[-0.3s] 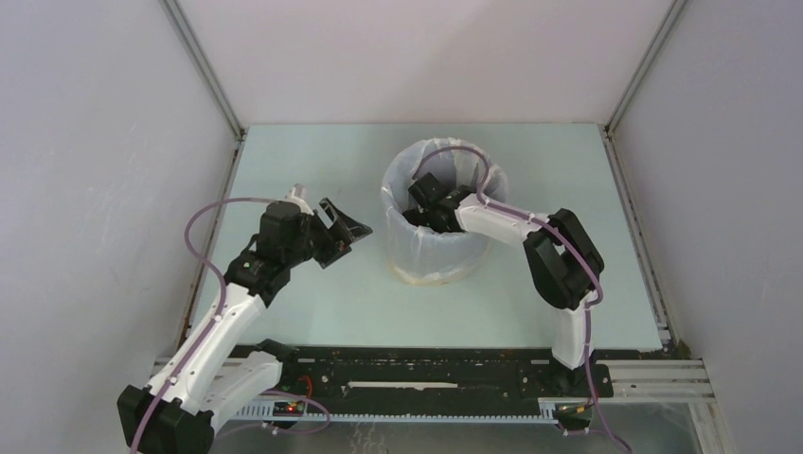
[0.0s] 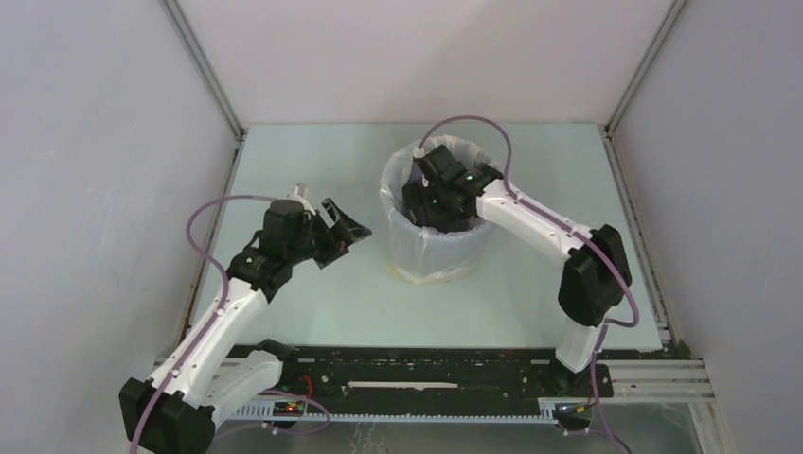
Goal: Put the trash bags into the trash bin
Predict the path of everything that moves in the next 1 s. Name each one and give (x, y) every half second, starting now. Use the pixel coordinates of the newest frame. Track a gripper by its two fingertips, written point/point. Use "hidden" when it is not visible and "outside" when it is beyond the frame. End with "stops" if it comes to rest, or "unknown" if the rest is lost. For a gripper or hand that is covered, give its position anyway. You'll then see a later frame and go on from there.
robot's left gripper: (349, 248)/(369, 231) (319, 203)/(345, 187) (241, 129)/(263, 110)
robot's right gripper: (416, 229)/(445, 221) (424, 201)/(459, 190) (542, 145)/(581, 129)

